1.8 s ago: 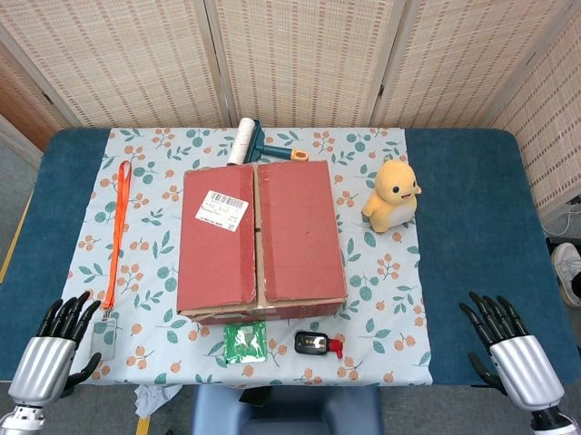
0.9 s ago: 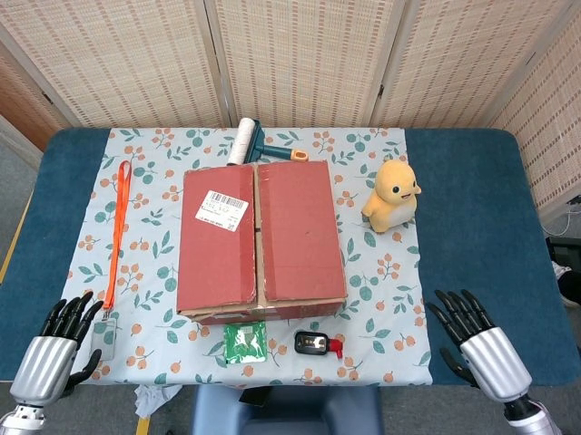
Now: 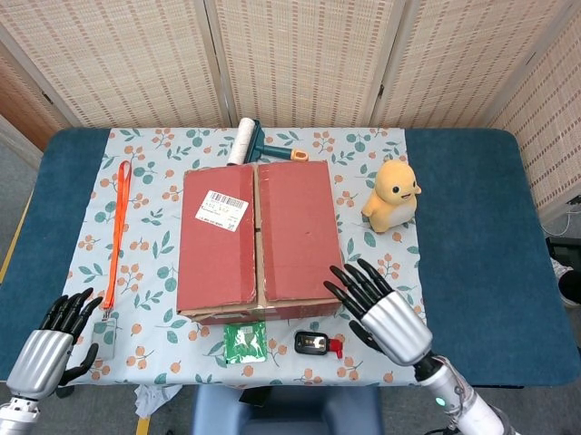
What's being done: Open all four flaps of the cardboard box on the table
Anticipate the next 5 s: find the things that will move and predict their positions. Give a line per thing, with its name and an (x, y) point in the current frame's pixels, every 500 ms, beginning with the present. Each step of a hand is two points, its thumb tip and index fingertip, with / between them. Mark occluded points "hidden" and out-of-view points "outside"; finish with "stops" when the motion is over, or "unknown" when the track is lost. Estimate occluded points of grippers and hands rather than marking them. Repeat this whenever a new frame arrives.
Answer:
red cardboard box: (261, 241) (261, 241) (261, 241) (261, 241) (261, 239) (281, 238) (296, 237) stops
left robot hand: (95, 345)/(101, 298) (93, 344)/(97, 296) (86, 345)/(90, 297) (78, 345)/(80, 296) (75, 345)/(77, 296) (90, 349)/(93, 300) (105, 354)/(109, 305) (141, 355)/(148, 305) (194, 358)/(209, 304) (220, 338)/(230, 284) (236, 313)/(239, 262)
right robot hand: (351, 323)/(324, 283) (311, 312)/(281, 270) (285, 306)/(255, 267) (270, 298)/(236, 260) (269, 285)/(238, 243) (360, 299)/(349, 251) (447, 323)/(450, 273) (470, 348)/(466, 298) (483, 355)/(480, 304) (494, 355)/(494, 302) (503, 355)/(504, 300)

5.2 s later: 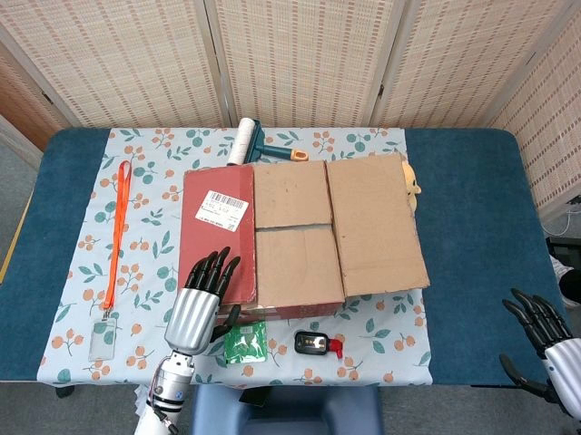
red cardboard box: (296, 237) (296, 237) (296, 237) (296, 237) (264, 237) (282, 238) stops
left robot hand: (238, 306)/(239, 257) (233, 302)/(233, 244) (228, 294)/(229, 232) (194, 272)/(187, 225) (139, 268)/(128, 217) (138, 307)/(137, 253) (119, 320)/(117, 265) (105, 308)/(97, 253) (90, 305)/(79, 248) (75, 300)/(62, 242) (71, 297)/(56, 240)
right robot hand: (502, 355)/(503, 301) (512, 356)/(517, 301) (515, 352)/(520, 296) (509, 353)/(512, 299) (493, 352)/(492, 298) (435, 331)/(421, 279) (374, 289)/(353, 237) (319, 245)/(297, 196) (290, 237)/(269, 193) (282, 227)/(263, 188) (275, 221)/(256, 173)

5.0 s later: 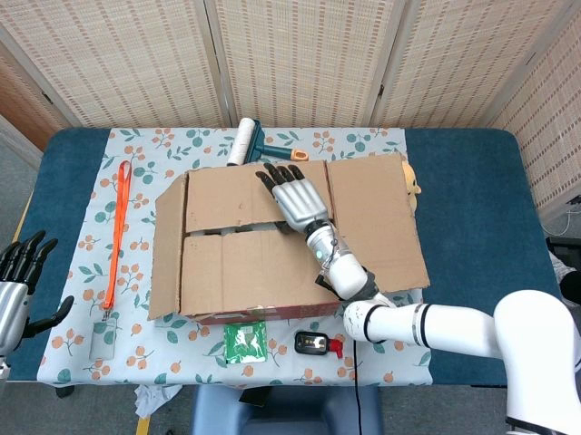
red cardboard box: (285, 238) (285, 238) (282, 227) (282, 226) (285, 238) (285, 238) (285, 238) (285, 238) (282, 247) stops
left robot hand: (71, 297)/(56, 240) (68, 291)/(56, 233) (53, 280)/(41, 222) (54, 283)/(45, 225) (60, 287)/(51, 229) (65, 292)/(56, 235) (62, 291)/(52, 233) (57, 288)/(47, 231) (63, 289)/(53, 232) (67, 290)/(58, 233) (72, 288)/(63, 231)
right robot hand: (275, 221)/(256, 173) (272, 183)/(258, 130) (278, 137)/(267, 84) (272, 137)/(257, 84) (277, 162)/(265, 109) (289, 219)/(277, 169) (287, 227)/(277, 181) (282, 232)/(272, 187) (283, 243)/(272, 198) (286, 249)/(273, 202) (284, 262)/(267, 209)

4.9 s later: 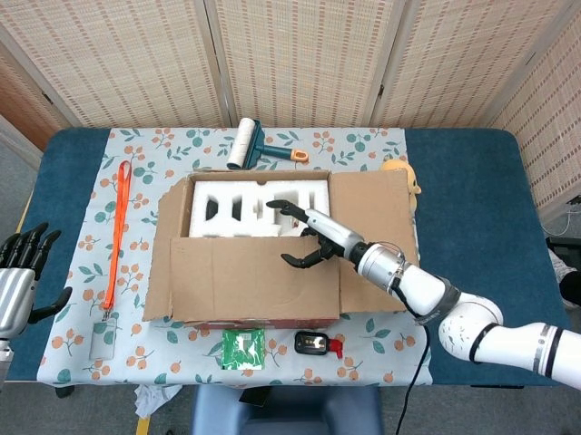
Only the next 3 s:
red cardboard box: (282, 247) (282, 247) (282, 252) (286, 269) (288, 288) (289, 279) (290, 275)
left robot hand: (70, 288)/(60, 231) (83, 286)/(76, 230) (106, 288)/(103, 232) (115, 293)/(114, 238) (123, 297)/(125, 243) (132, 302)/(136, 249) (119, 319)/(123, 266)
right robot hand: (282, 256)/(267, 204) (289, 290)/(267, 227) (313, 333)/(287, 267) (332, 373)/(301, 306) (362, 399)/(326, 334) (398, 389)/(365, 328) (475, 340)/(468, 286)

